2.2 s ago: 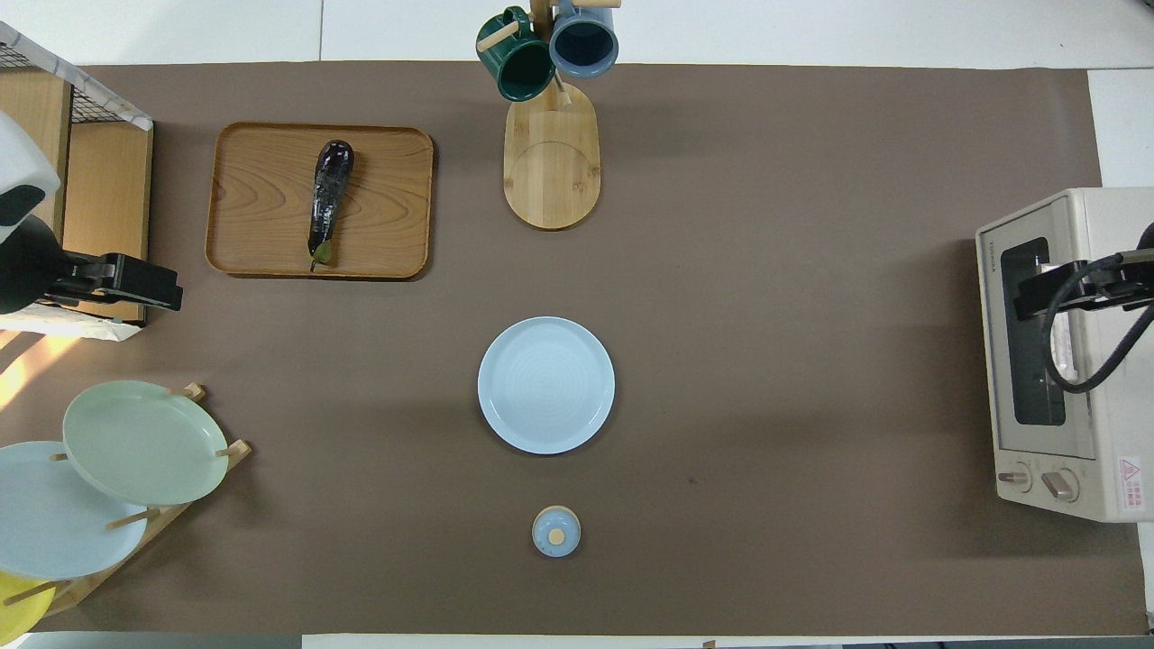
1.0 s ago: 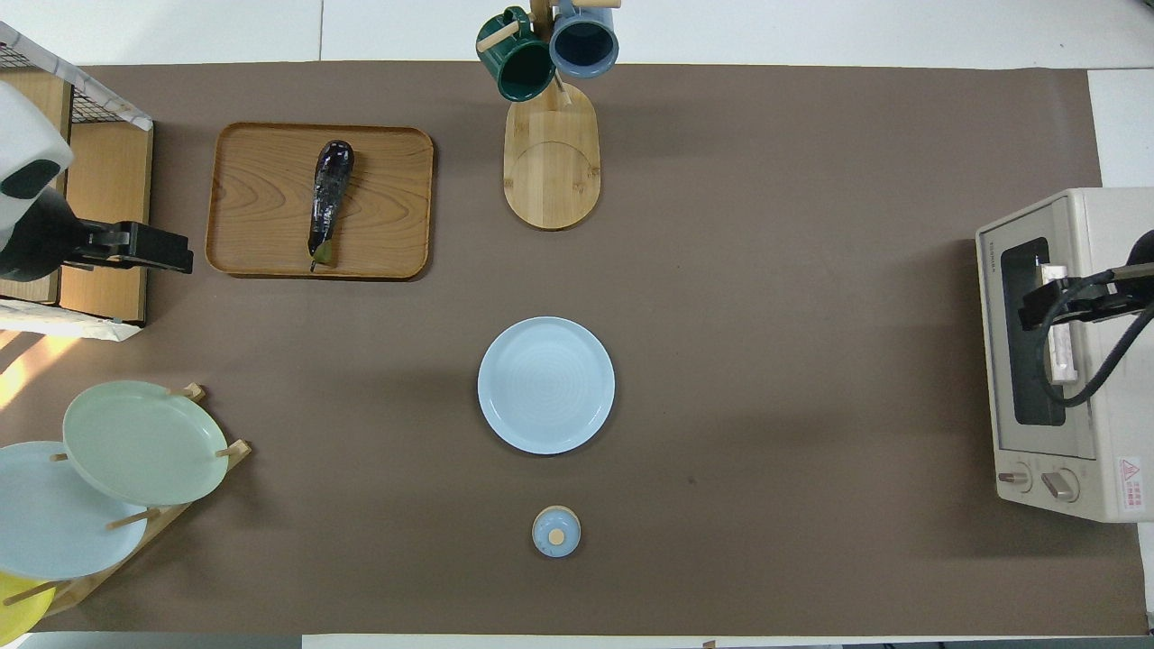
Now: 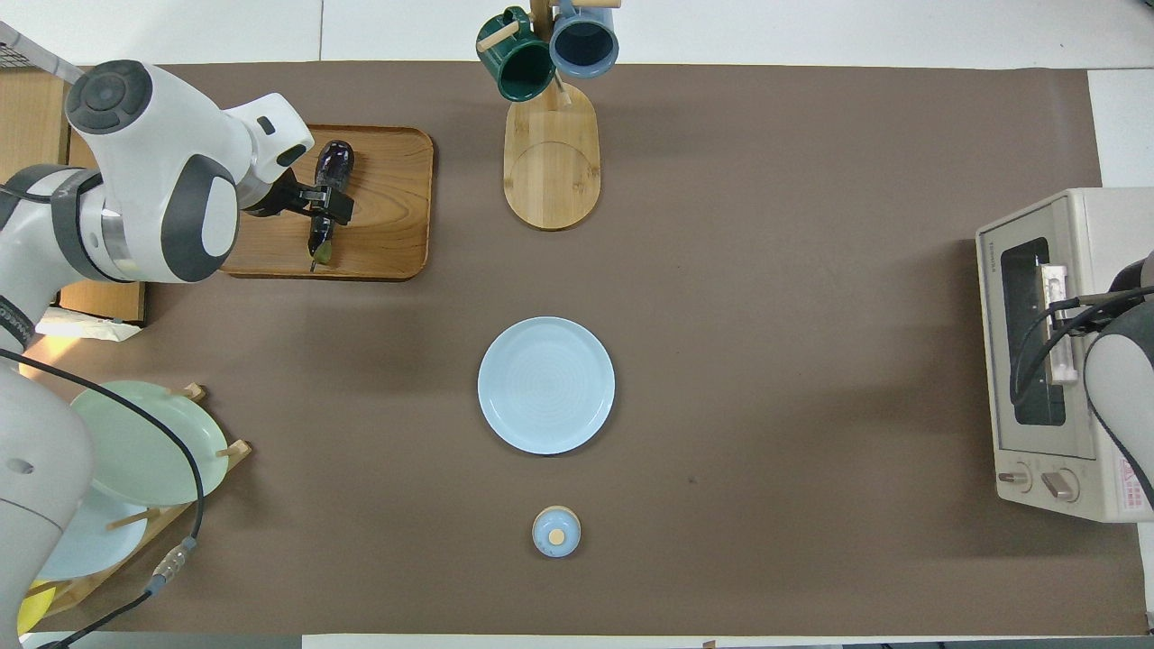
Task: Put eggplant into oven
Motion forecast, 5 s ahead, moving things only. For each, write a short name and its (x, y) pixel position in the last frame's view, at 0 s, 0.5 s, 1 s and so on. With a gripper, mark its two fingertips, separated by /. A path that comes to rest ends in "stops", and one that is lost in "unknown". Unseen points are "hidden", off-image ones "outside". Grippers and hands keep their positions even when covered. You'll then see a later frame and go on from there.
dark purple eggplant: (330, 202) (330, 202) (330, 202) (332, 203) (334, 204) (343, 208) (381, 227) (512, 336) (525, 377) stops
oven door with glass window: (1035, 330) (1014, 330) (980, 332) (959, 335) (945, 337) (934, 339) stops
robot's left gripper: (338, 213)/(276, 204) (346, 204)/(286, 194) (351, 202)/(292, 187) (354, 203)/(296, 188) (349, 203)/(311, 194) (340, 205)/(319, 199) (380, 225)/(356, 220) (526, 330)/(503, 330) (533, 364)/(510, 364) (547, 360)/(495, 360) (435, 273)/(360, 275)
robot's right gripper: (1076, 325)/(1075, 325) (1048, 328)/(1047, 328) (941, 327)/(940, 327) (867, 331)/(866, 331) (859, 326)/(858, 326) (881, 313)/(844, 311) (911, 316)/(841, 312) (932, 308)/(859, 308) (927, 307)/(849, 314) (910, 305)/(832, 315) (797, 314)/(719, 325)

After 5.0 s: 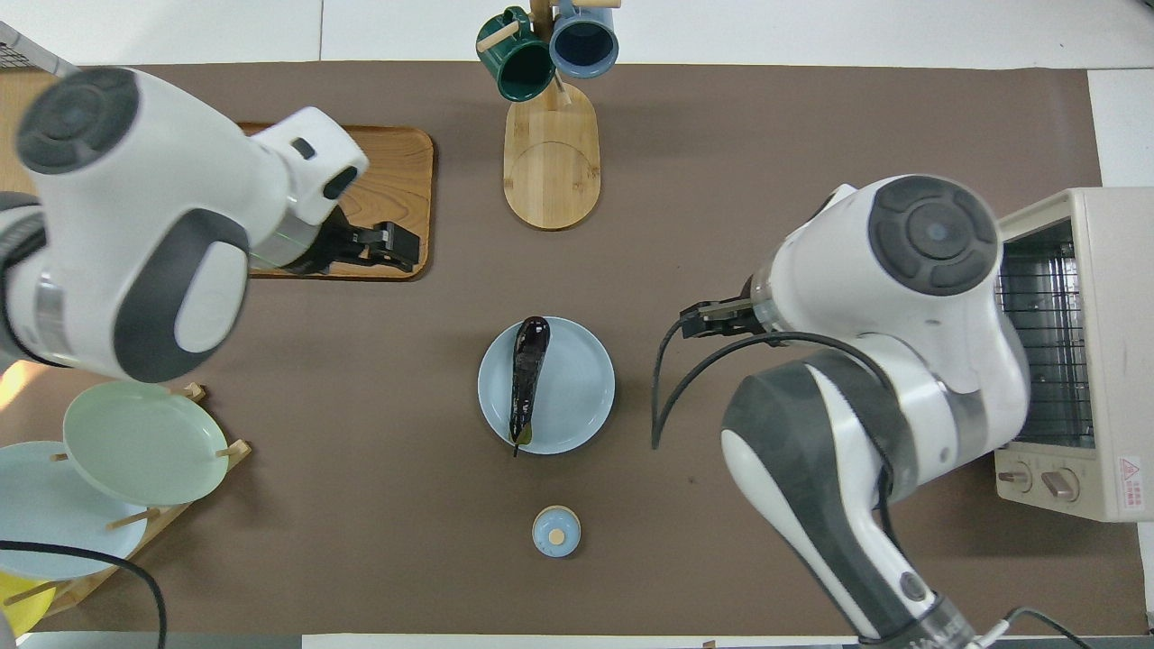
dark purple eggplant: (528, 380) (528, 380) (528, 380) (528, 380) (547, 373) (661, 320) hidden hidden (1010, 314) (988, 322) hidden
light blue plate: (546, 384) (546, 384) (546, 384) (546, 384) (563, 379) (688, 330) (883, 299) (971, 301) (1008, 313) (1007, 317) hidden
robot's left gripper: (417, 265)/(342, 267) (217, 251)/(128, 253) (180, 314)/(82, 315) (189, 304)/(92, 305) (189, 291)/(94, 290) (188, 292)/(92, 290) (188, 302)/(92, 301) (184, 303)/(88, 301) (173, 302)/(76, 302) stops
robot's right gripper: (784, 316)/(706, 326) (572, 336)/(499, 343) (505, 346)/(440, 352) (493, 372)/(453, 375) (487, 384)/(484, 384) (599, 350)/(597, 350) (832, 323)/(830, 323) (928, 336)/(926, 336) (956, 350)/(953, 352) (971, 338)/(940, 355) (869, 322)/(868, 322)

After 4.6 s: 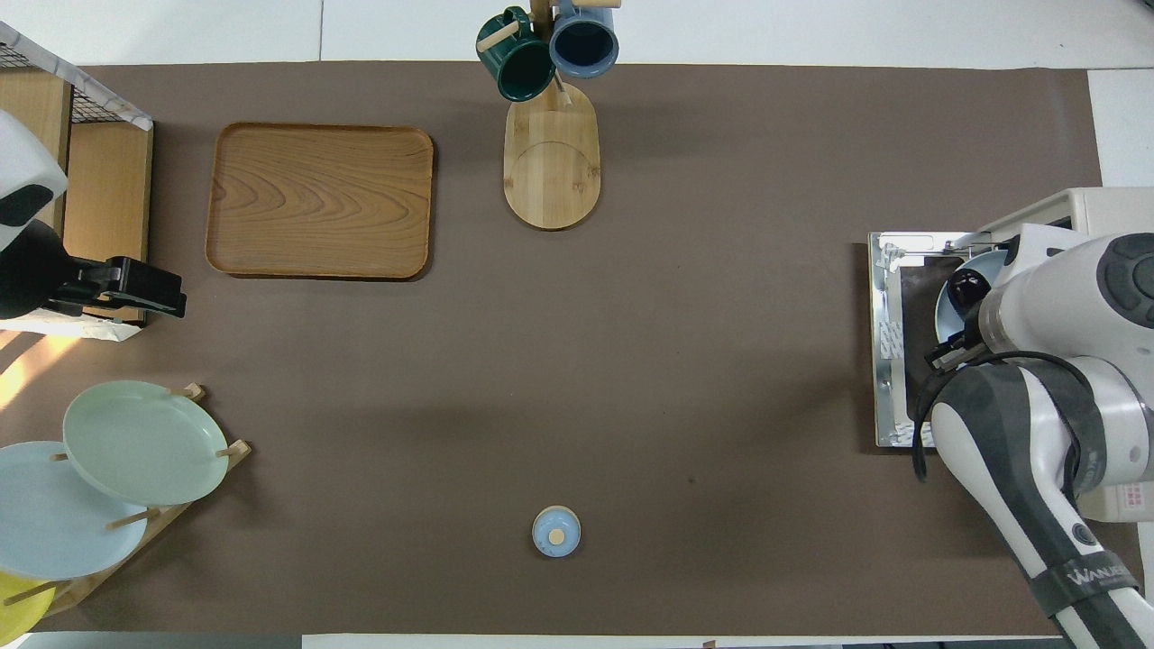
dark purple eggplant: (981, 324) hidden hidden hidden hidden hidden hidden (1006, 334) hidden hidden hidden
light blue plate: (1004, 317) hidden (1017, 321) (1017, 321) (1017, 321) (1017, 321) (1017, 321) (1017, 321) hidden (1087, 321) (1087, 321)
oven door with glass window: (934, 339) (934, 339) (934, 339) (934, 339) (934, 339) (934, 339) (936, 338) (951, 336) (1020, 330) (1035, 330) (1035, 330)
robot's right gripper: (958, 323)/(925, 341) (863, 327)/(863, 327) (868, 333)/(868, 333) (868, 333)/(867, 333) (867, 333)/(866, 333) (839, 342)/(838, 342) (851, 342)/(851, 342) (877, 338)/(876, 338) (1036, 321)/(1036, 321) (1059, 325)/(1048, 329) outside/(1084, 319)

